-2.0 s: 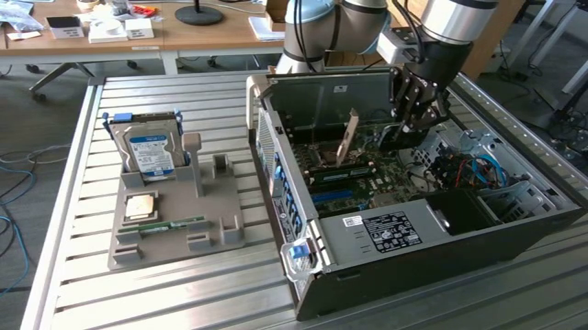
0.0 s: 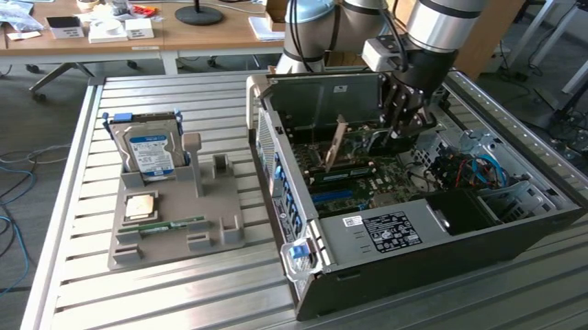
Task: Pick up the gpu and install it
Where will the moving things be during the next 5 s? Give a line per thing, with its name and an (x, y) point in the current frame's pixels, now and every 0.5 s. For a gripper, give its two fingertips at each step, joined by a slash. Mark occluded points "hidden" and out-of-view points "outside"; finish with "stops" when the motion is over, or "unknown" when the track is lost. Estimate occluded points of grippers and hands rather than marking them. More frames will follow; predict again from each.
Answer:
graphics card with metal bracket: (370, 144) (367, 146) (365, 148) (362, 151) (360, 153) (359, 155) (357, 157) (356, 158) (355, 159) stops
gripper: (384, 137)/(388, 144) (381, 138)/(386, 145) (379, 141)/(383, 148) (376, 144)/(380, 151) (373, 146)/(378, 153) (372, 149)/(376, 156) (370, 151)/(375, 157) (370, 152)/(374, 159) (369, 154)/(373, 161) stops

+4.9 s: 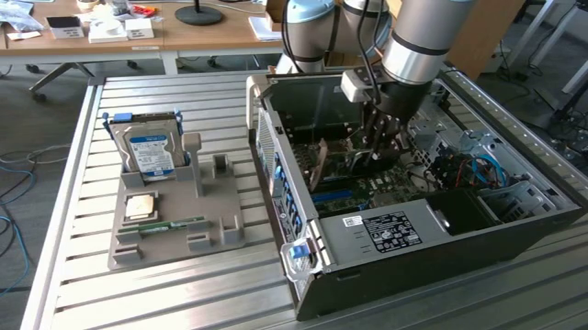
graphics card with metal bracket: (354, 162) (352, 164) (351, 165) (350, 166) (349, 166) (348, 167) (347, 168) (345, 168) stops
gripper: (367, 157)/(371, 163) (365, 158)/(369, 165) (363, 159)/(367, 166) (362, 160)/(366, 167) (360, 161)/(364, 168) (361, 162)/(365, 169) (360, 163)/(364, 170) (357, 164)/(361, 171) stops

